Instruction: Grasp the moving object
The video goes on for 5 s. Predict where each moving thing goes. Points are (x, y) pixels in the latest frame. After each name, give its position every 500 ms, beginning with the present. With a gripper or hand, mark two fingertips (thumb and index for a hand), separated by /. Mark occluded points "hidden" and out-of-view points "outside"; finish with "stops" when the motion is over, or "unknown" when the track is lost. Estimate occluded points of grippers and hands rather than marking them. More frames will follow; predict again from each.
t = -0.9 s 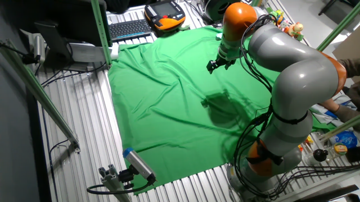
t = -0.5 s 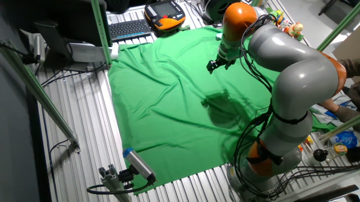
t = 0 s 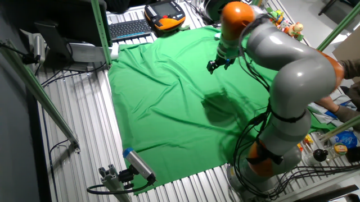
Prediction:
small yellow-green toy: hidden (319, 89) (318, 90) (308, 89) (258, 86) (218, 84) stops
hand on the right: outside (320, 86)/(316, 87) (321, 88)/(317, 88) (319, 86)/(314, 86) outside outside outside (322, 90)/(326, 96) stops
gripper: (211, 73)/(225, 68) (214, 73)/(222, 70) (217, 72)/(219, 71) (218, 72)/(218, 72) (218, 72)/(218, 72) (218, 72)/(218, 72) (212, 75)/(217, 73) (209, 77)/(219, 73) (211, 83)/(223, 78) (210, 89)/(222, 84) (210, 89)/(219, 84)

